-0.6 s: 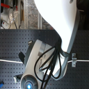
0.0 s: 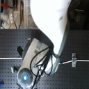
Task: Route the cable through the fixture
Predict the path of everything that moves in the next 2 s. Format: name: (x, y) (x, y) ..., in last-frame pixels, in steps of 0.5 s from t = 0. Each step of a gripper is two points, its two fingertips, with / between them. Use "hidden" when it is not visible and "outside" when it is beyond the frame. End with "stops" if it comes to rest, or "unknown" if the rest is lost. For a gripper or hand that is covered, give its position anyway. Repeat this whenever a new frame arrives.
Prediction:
robot gripper: (34, 58)/(34, 60) (30, 56)/(29, 58) (27, 55)/(26, 57) (26, 55)/(25, 57) (26, 55)/(25, 57)

